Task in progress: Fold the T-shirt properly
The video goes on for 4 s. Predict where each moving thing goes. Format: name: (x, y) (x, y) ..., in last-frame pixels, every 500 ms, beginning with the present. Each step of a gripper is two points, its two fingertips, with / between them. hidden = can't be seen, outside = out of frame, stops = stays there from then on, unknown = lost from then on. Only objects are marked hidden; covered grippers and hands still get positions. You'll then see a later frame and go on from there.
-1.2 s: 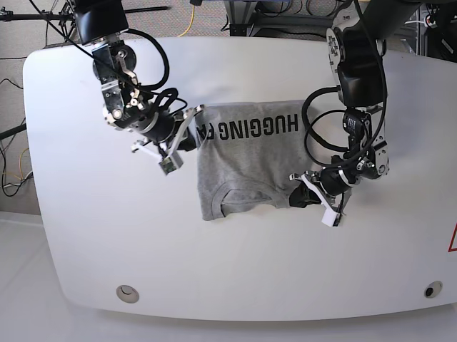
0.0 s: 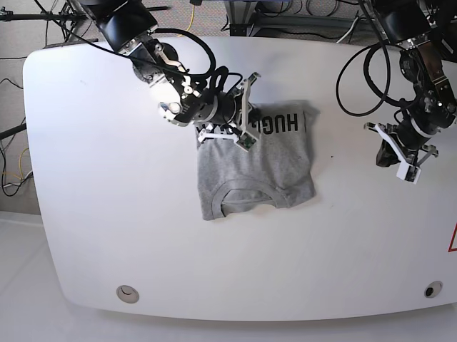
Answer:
grey printed T-shirt: (255, 157) (256, 179) (255, 197) (253, 204) stops
robot's left gripper: (381, 168)/(381, 168) (406, 154)/(406, 154) (405, 149)/(405, 149) (415, 143)/(415, 143) (447, 107)/(447, 107) outside (420, 10)/(420, 10) outside outside
robot's right gripper: (257, 118)/(256, 118) (266, 132)/(266, 132) (263, 163)/(263, 163) (232, 168)/(232, 168) (128, 151)/(127, 151) (30, 98)/(30, 98) (26, 35)/(25, 35) outside outside

